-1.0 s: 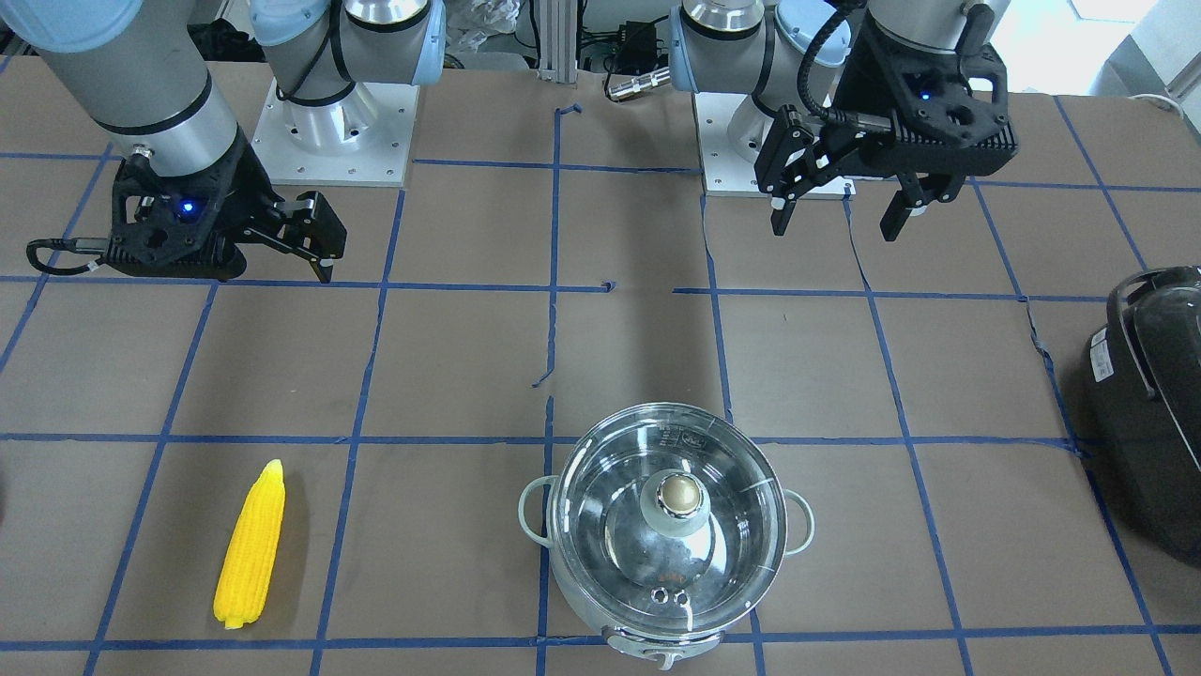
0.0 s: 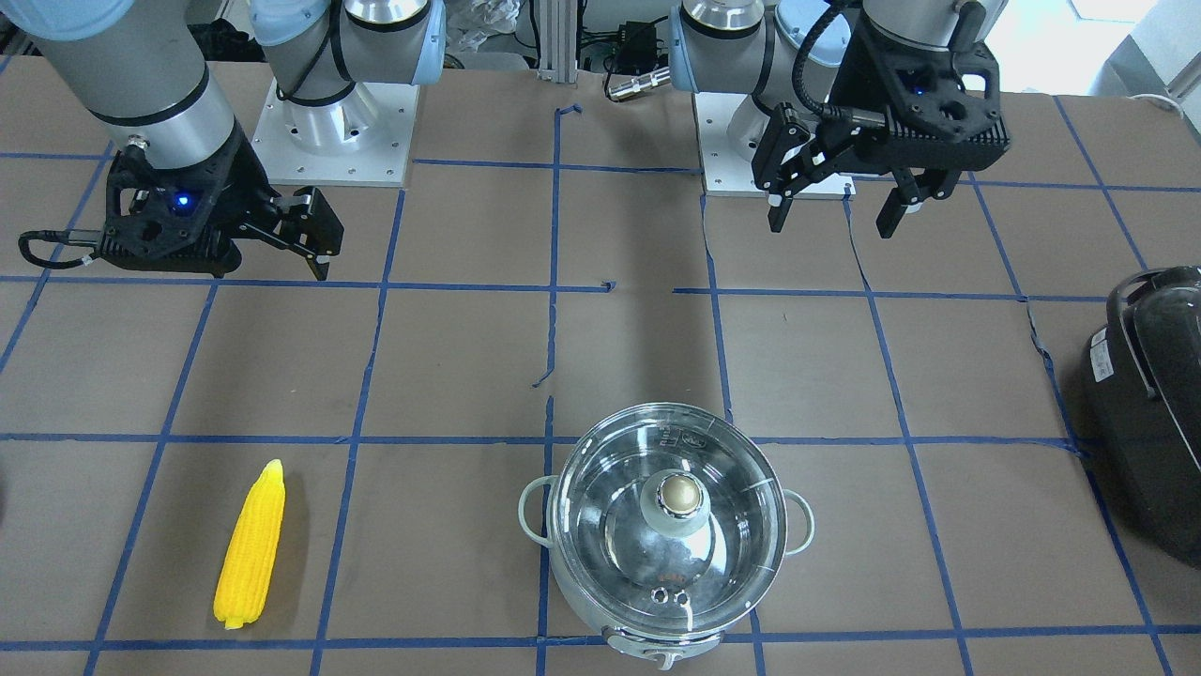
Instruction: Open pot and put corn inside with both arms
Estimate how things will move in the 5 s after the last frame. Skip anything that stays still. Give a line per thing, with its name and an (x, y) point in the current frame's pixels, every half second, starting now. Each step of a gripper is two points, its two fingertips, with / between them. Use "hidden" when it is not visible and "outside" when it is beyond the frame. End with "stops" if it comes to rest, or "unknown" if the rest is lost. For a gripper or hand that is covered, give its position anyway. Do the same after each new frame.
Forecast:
yellow corn cob: (251, 545) (251, 545) (251, 545) (251, 545) (251, 545) (251, 545) (251, 545) (249, 547) (237, 556) (225, 564) (302, 557)
glass pot lid: (670, 516) (670, 516) (670, 516) (670, 516) (670, 516) (670, 516) (670, 516) (670, 516) (670, 512) (670, 508) (735, 497)
robot's left gripper: (875, 233)/(776, 228) (876, 233)/(776, 228) (876, 232)/(777, 227) (878, 231)/(779, 227) (859, 281)/(762, 277) (775, 407)/(684, 406) (712, 471)/(629, 475) (706, 494)/(625, 499) (695, 502)/(636, 507) (692, 490)/(647, 493) (781, 475)/(734, 479)
robot's right gripper: (323, 275)/(230, 272) (323, 275)/(230, 273) (325, 276)/(232, 274) (320, 283)/(227, 280) (286, 360)/(198, 352) (259, 473)/(175, 463) (278, 547)/(200, 540) (294, 548)/(219, 543) (289, 551)/(232, 548) (262, 565)/(226, 563) (246, 577)/(207, 575)

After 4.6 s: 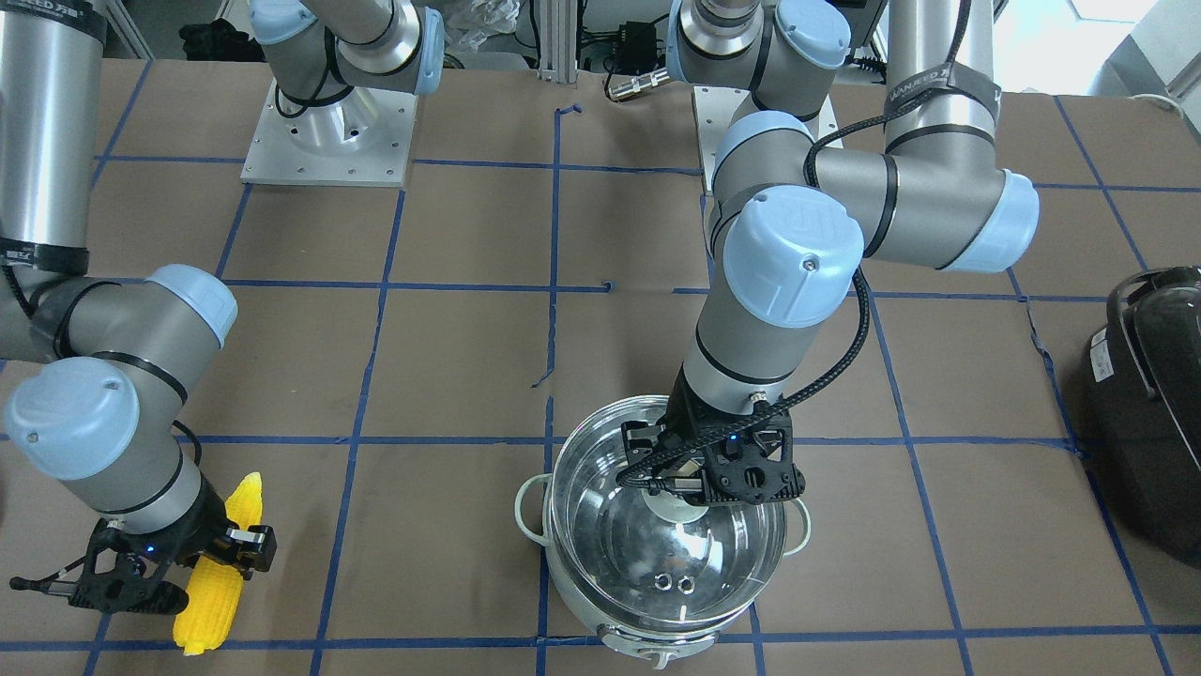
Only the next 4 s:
yellow corn cob: (221, 567) (335, 552) (449, 538) (554, 526) (619, 525) (667, 524) (653, 527) (639, 529) (638, 530)
glass pot lid: (670, 507) (763, 492) (855, 478) (930, 465) (927, 459) stops
robot's left gripper: (700, 484)/(654, 488) (827, 475)/(780, 479) (922, 468)/(878, 470) (963, 451)/(924, 451) (966, 442)/(930, 441) (958, 442)/(916, 441) (982, 440)/(915, 439) (987, 422)/(912, 423) (927, 353)/(843, 360)
robot's right gripper: (252, 572)/(215, 570) (267, 576)/(233, 574) (407, 545)/(401, 545) (578, 525)/(572, 525) (652, 532)/(646, 532) (694, 507)/(640, 509) (706, 477)/(619, 483) (584, 487)/(494, 486) (377, 411)/(288, 397)

